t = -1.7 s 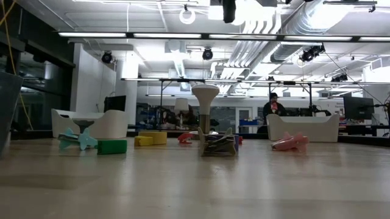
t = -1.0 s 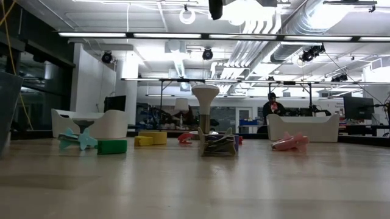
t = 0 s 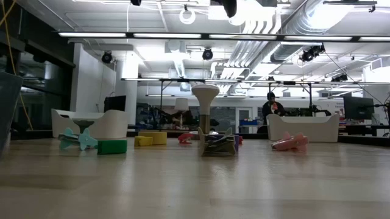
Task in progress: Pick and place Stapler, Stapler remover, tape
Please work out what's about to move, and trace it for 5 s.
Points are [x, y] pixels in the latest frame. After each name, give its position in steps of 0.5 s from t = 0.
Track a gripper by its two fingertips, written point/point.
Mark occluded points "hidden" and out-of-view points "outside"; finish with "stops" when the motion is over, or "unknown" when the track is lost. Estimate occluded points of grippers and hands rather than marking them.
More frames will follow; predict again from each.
robot's right gripper: outside outside/[208, 8] outside/[209, 8] [207, 3]/[210, 12] [208, 6]/[212, 15] [208, 8]/[212, 16] [209, 9]/[213, 17] [210, 11]/[214, 20] [211, 13]/[215, 21] [215, 17]/[217, 25] [211, 46]/[214, 53]

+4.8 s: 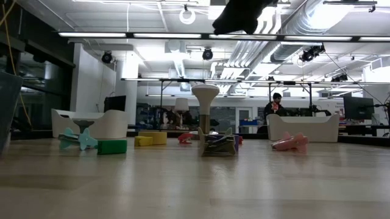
purple tape roll: [222, 144] [222, 144] [222, 144] [222, 144] [223, 143] [231, 143] [226, 127] [200, 64] [180, 11] hidden hidden
robot's left gripper: outside [11, 17]/outside [16, 17]/outside [16, 17]/outside [16, 17]/outside [16, 17]/outside [28, 15]/outside outside outside outside outside
robot's right gripper: [215, 28]/[215, 34] [208, 75]/[215, 82] [198, 82]/[206, 88] [221, 111]/[228, 113] [231, 130]/[244, 133] [237, 145]/[249, 146] [237, 139]/[239, 140] [185, 75]/[186, 77] outside outside outside

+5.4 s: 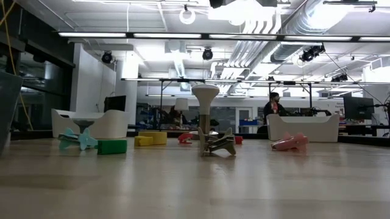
robot's right gripper: outside outside outside outside outside/[199, 0] outside/[200, 1] outside/[200, 1] outside/[200, 2] outside/[204, 9] [201, 4]/[207, 15] [249, 55]/[249, 59]

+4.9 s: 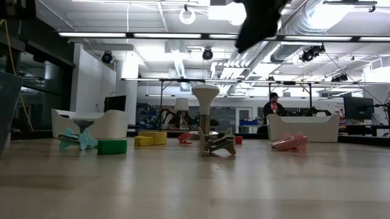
pink staple remover: [291, 143] [291, 143] [291, 143] [291, 143] [293, 143] [297, 144] [288, 119] [288, 110] [289, 110] [289, 112] [289, 116]
robot's left gripper: outside outside outside outside outside outside outside outside outside [85, 0]/outside [86, 1]/outside
robot's right gripper: [238, 48]/[241, 53] [270, 78]/[259, 81] [291, 117]/[272, 118] [294, 139]/[274, 136] [300, 154]/[283, 150] [300, 155]/[291, 152] [283, 128]/[279, 128] [285, 112]/[285, 111] [290, 112]/[291, 111] [288, 116]/[290, 115] [285, 125]/[290, 125]

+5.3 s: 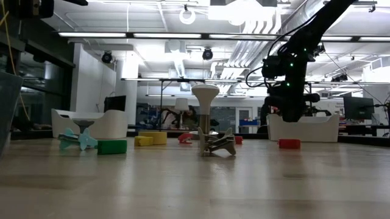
small red stapler: [289, 144] [289, 144] [289, 144] [289, 144] [289, 144] [289, 144] [289, 144] [289, 144] [287, 145] [276, 152] [248, 180]
robot's right gripper: [288, 126]/[294, 125] [283, 117]/[292, 116] [271, 89]/[273, 93] [299, 115]/[290, 118] [305, 134]/[291, 134] [304, 142]/[289, 140] [302, 147]/[287, 144] [299, 147]/[290, 145] [296, 146]/[291, 145] [293, 145]/[293, 145] [292, 144]/[292, 144]

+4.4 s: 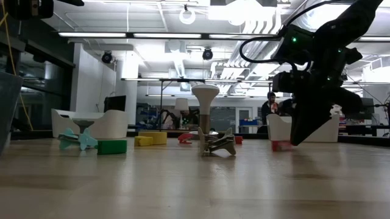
small red stapler: [282, 146] [253, 174] [225, 203] [225, 203] [225, 203] [225, 203] [225, 203] [232, 202] [244, 202] [255, 201] [272, 203]
robot's left gripper: [82, 1]/outside [92, 2]/outside [91, 2]/outside outside [117, 36]/[77, 22] [164, 71]/[115, 84] [229, 71]/[165, 105] [247, 83]/[168, 131] [293, 110]/[189, 185] [298, 162]/outside [331, 183]/outside
robot's right gripper: [293, 145]/[293, 145] [292, 144]/[292, 144] [294, 144]/[292, 144] [298, 145]/[296, 146] [314, 145]/[312, 148] [325, 148]/[323, 151] [326, 148]/[324, 152] [330, 149]/[327, 152] stops

